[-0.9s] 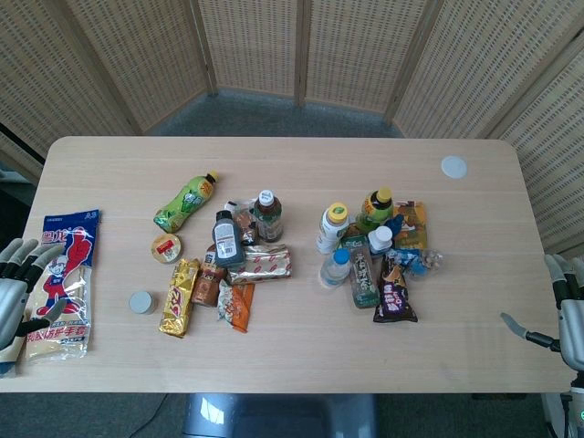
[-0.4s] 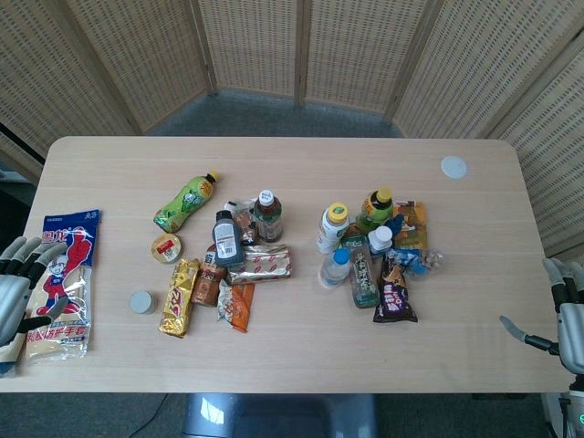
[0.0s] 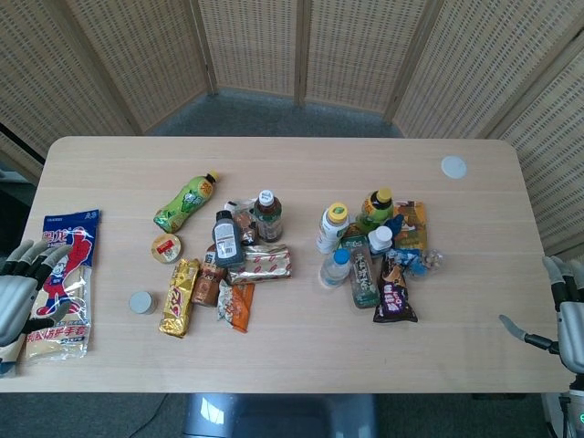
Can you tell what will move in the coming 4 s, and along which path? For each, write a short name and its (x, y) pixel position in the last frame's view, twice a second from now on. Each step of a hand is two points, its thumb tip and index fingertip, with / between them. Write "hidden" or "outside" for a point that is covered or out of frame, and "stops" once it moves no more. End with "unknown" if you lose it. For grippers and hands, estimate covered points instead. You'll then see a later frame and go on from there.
small jar with pale blue-grey lid: (142, 302) (142, 302) (142, 302) (142, 302) (142, 302) (142, 302) (142, 303) (139, 298) (123, 272)
left robot hand: (69, 302)/(70, 246) (69, 308)/(74, 271) (81, 310)/(88, 271) (100, 318)/(111, 273) (125, 322)/(139, 282) (130, 321)/(143, 284) (138, 319)/(147, 289) (139, 313)/(145, 286) (125, 287)/(127, 258)
right robot hand: (500, 316)/(545, 258) (502, 316)/(547, 258) (502, 315)/(548, 256) (505, 314)/(551, 255) (511, 316)/(560, 259) (522, 318)/(577, 263) (529, 322)/(582, 267) (531, 322)/(582, 268) (525, 320)/(578, 265)

